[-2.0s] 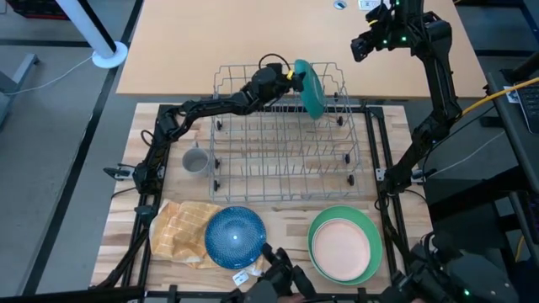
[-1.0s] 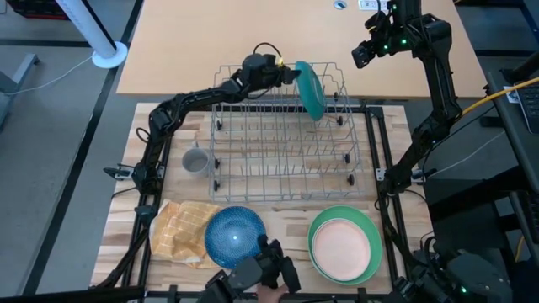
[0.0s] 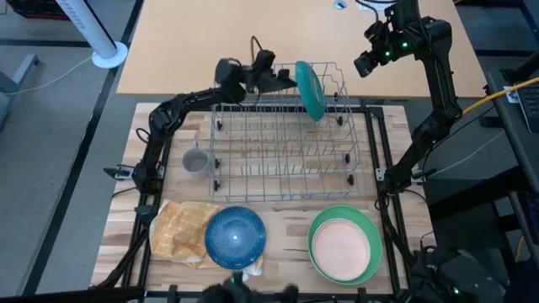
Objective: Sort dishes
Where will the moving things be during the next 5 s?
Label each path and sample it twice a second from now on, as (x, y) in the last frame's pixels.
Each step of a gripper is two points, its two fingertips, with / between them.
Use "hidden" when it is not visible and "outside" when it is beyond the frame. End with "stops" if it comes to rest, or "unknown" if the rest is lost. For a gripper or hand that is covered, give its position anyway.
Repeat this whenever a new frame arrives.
pink plate: (341, 250) (341, 250) (341, 250) (341, 250) (341, 250) (341, 250) (339, 251) (333, 255) (330, 255) (327, 256) (324, 257)
green plate: (345, 245) (345, 245) (345, 245) (345, 245) (345, 245) (345, 245) (343, 247) (337, 251) (335, 253) (333, 254) (330, 256)
robot's left gripper: (297, 89)/(288, 91) (314, 155)/(302, 157) (321, 193)/(312, 196) (301, 227)/(291, 228) (285, 241)/(275, 240) (287, 238)/(275, 237) (289, 239)/(276, 238) (287, 243)/(275, 243) (292, 249)/(278, 252) (307, 245)/(295, 253) (301, 255)/(293, 258)
robot's right gripper: (357, 64)/(363, 60) (341, 73)/(345, 69) (348, 111)/(348, 105) (344, 163)/(347, 157) (346, 219)/(352, 212) (353, 243)/(359, 237) (350, 243)/(356, 237) (337, 255)/(342, 250) (336, 252)/(342, 249) (333, 255)/(339, 252) (329, 256)/(335, 253)

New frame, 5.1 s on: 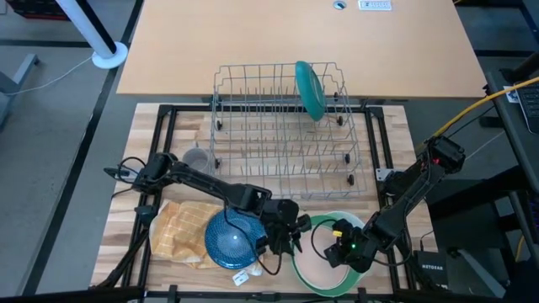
white plate: (339, 246) (339, 246) (339, 246) (340, 247) (342, 248) (343, 248) (344, 248) (345, 248) (347, 248) stops
robot's left gripper: (300, 254)/(294, 257) (302, 249)/(297, 252) (298, 249)/(292, 251) (297, 251)/(291, 252) (298, 248)/(293, 249) (298, 243)/(293, 243) (295, 242)/(292, 242) (306, 241)/(304, 241) stops
robot's right gripper: (329, 257)/(335, 254) (328, 258)/(334, 255) (328, 258)/(334, 255) (326, 261)/(331, 258) (321, 254)/(327, 252) (321, 255)/(327, 253) (317, 257)/(323, 255) (321, 253)/(327, 252) (325, 249)/(332, 248) stops

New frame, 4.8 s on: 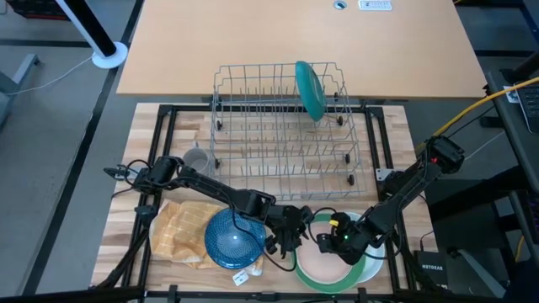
pink plate: (325, 252) (325, 248) (323, 246) (322, 247) (323, 248) (328, 247) (334, 245) (322, 249) (296, 260) (290, 260) (293, 257)
green plate: (328, 253) (328, 251) (325, 248) (324, 249) (326, 250) (329, 251) (331, 251) (323, 254) (306, 260) (300, 258) (300, 256)
robot's left gripper: (308, 239)/(302, 244) (306, 238)/(300, 243) (302, 239)/(295, 242) (300, 240)/(293, 242) (301, 242)/(297, 243) (303, 240)/(303, 240) (307, 235)/(307, 235) (308, 235)/(308, 235) (304, 236)/(304, 236) (305, 222)/(305, 222) (301, 220)/(300, 220)
robot's right gripper: (323, 247)/(330, 247) (325, 243)/(332, 243) (323, 240)/(330, 241) (321, 241)/(328, 242) (324, 245)/(331, 245) (324, 239)/(331, 239) (325, 231)/(331, 230) (337, 236)/(343, 234) (343, 230)/(351, 228) (335, 230)/(342, 228) (322, 238)/(327, 235)

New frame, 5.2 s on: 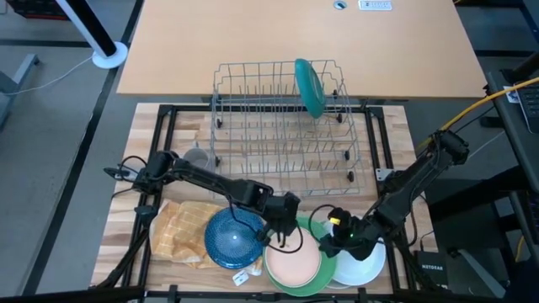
pink plate: (293, 257) (293, 257) (293, 257) (292, 257) (286, 260) (281, 262) (277, 263) (274, 264) (269, 257) (276, 235) (280, 224)
green plate: (300, 256) (300, 256) (300, 256) (299, 257) (294, 257) (290, 257) (285, 256) (280, 255) (279, 254) (280, 241) (281, 231)
robot's left gripper: (289, 230)/(289, 230) (285, 240)/(284, 240) (285, 242)/(285, 242) (287, 243)/(286, 243) (286, 243)/(286, 243) (286, 244)/(286, 244) (285, 245)/(285, 246) (282, 249)/(282, 249) (293, 245)/(293, 245) (289, 244)/(289, 244) (274, 245)/(274, 246)
robot's right gripper: (320, 249)/(326, 246) (318, 256)/(325, 255) (319, 257)/(326, 256) (316, 252)/(323, 251) (312, 254)/(319, 254) (299, 257)/(305, 257) (293, 258)/(299, 258) (291, 260)/(296, 260) (287, 262)/(291, 261) (285, 255)/(289, 255) (285, 255)/(290, 254)

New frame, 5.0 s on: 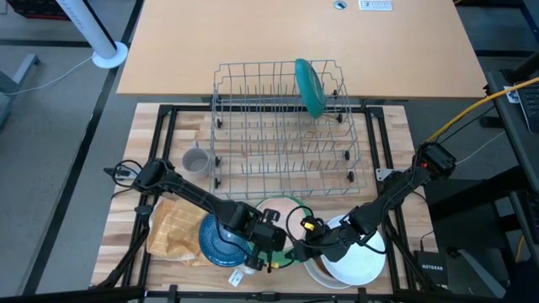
pink plate: (280, 224) (280, 215) (284, 197) stops
green plate: (281, 231) (282, 221) (285, 203) stops
robot's left gripper: (274, 245)/(274, 246) (270, 245)/(270, 245) (270, 245)/(270, 245) (278, 230)/(277, 236) (287, 213)/(286, 221) (286, 213)/(285, 221) (286, 214)/(284, 222) (285, 213)/(284, 221) (284, 219)/(283, 227) (289, 213)/(288, 221) (289, 215)/(288, 223)
robot's right gripper: (285, 255)/(290, 254) (287, 255)/(291, 253) (292, 249)/(295, 247) (304, 231)/(305, 228) (314, 218)/(316, 214) stops

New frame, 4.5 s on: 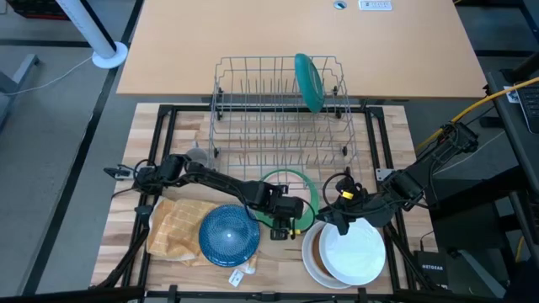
pink plate: (286, 196) (286, 196) (287, 197) (287, 206) (276, 216) (246, 232) (230, 239) stops
robot's left gripper: (289, 213)/(288, 221) (289, 215)/(288, 223) (287, 217)/(286, 223) (284, 229)/(283, 230) (276, 235)/(276, 236) (246, 262)/(246, 262) (233, 259)/(233, 260) (229, 263)/(231, 271) (248, 275)/(250, 285) (282, 225)/(283, 236) (281, 234)/(280, 244)

